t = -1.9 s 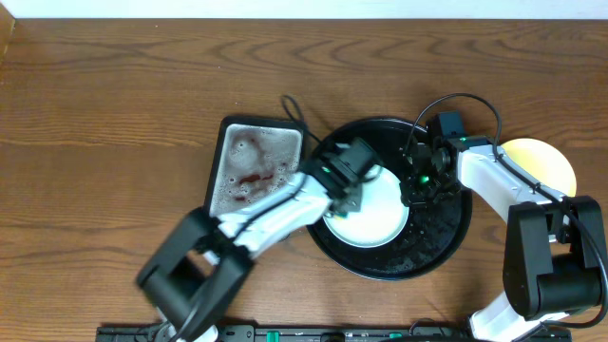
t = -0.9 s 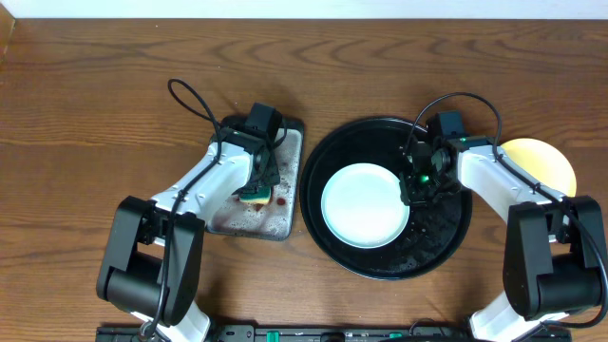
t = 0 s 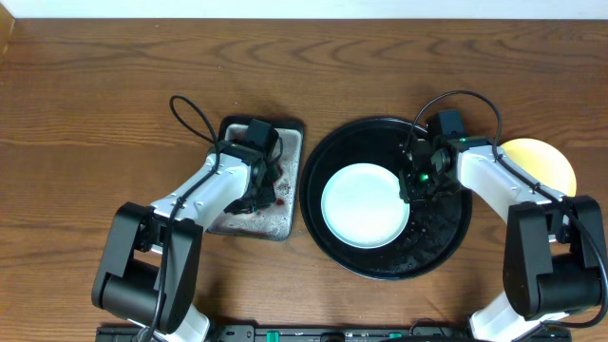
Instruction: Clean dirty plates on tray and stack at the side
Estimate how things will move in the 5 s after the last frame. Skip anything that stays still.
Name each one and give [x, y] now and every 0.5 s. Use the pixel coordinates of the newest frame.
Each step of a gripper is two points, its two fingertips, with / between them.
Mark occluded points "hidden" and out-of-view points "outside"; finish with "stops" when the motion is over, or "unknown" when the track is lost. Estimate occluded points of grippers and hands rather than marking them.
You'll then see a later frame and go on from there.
pale green plate: [365, 205] [365, 205] [375, 193] [391, 173] [394, 153] [397, 133] [417, 132] [423, 138] [399, 127] [406, 126] [427, 131]
robot's left gripper: [246, 205]/[255, 203] [235, 204]/[261, 199] [231, 197]/[264, 190] stops
robot's right gripper: [403, 195]/[404, 195] [403, 195]/[403, 195] [415, 177]/[415, 177] [432, 158]/[432, 158] [427, 140]/[427, 140] [434, 134]/[434, 134] [474, 146]/[474, 146] [471, 142]/[471, 142] [427, 119]/[427, 119] [434, 120]/[434, 120] [446, 130]/[446, 130]

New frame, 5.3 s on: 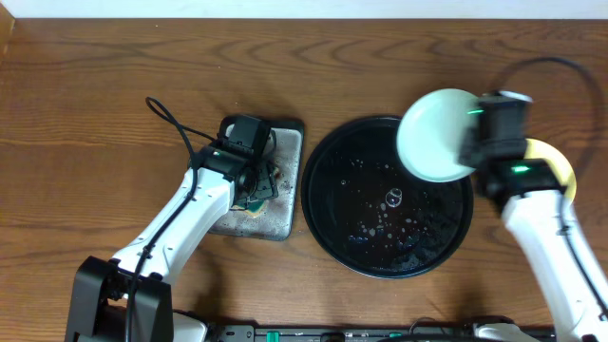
pale green plate: [440, 135] [510, 152] [531, 179] stops
robot's left gripper: [232, 194]/[266, 187] [232, 194]/[266, 187] [232, 194]/[266, 186] [232, 187]/[265, 179] [201, 204]/[236, 195] [191, 217]/[227, 208] [181, 217]/[227, 207] stops
robot's right gripper: [491, 142]/[491, 142] [545, 180]/[545, 180] [566, 189]/[576, 216] [487, 143]/[514, 169] [400, 174]/[441, 170] [420, 190]/[469, 182] [425, 219]/[475, 211] [426, 229]/[476, 222] [453, 197]/[512, 188] [442, 189]/[498, 181] [433, 199]/[485, 190]

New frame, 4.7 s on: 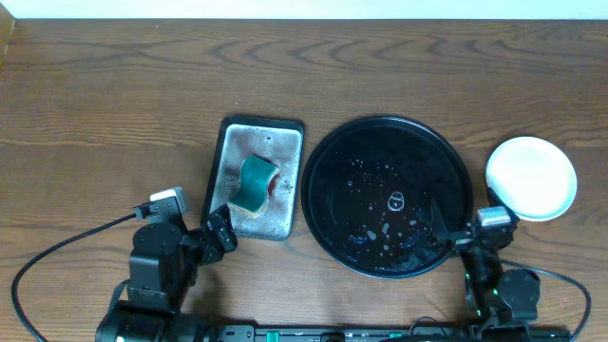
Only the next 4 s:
robot's left gripper: [181, 217]/[227, 207] [181, 217]/[227, 207] [181, 217]/[227, 207] [175, 207]/[222, 201] [173, 185]/[222, 187] [180, 191]/[229, 196] stops

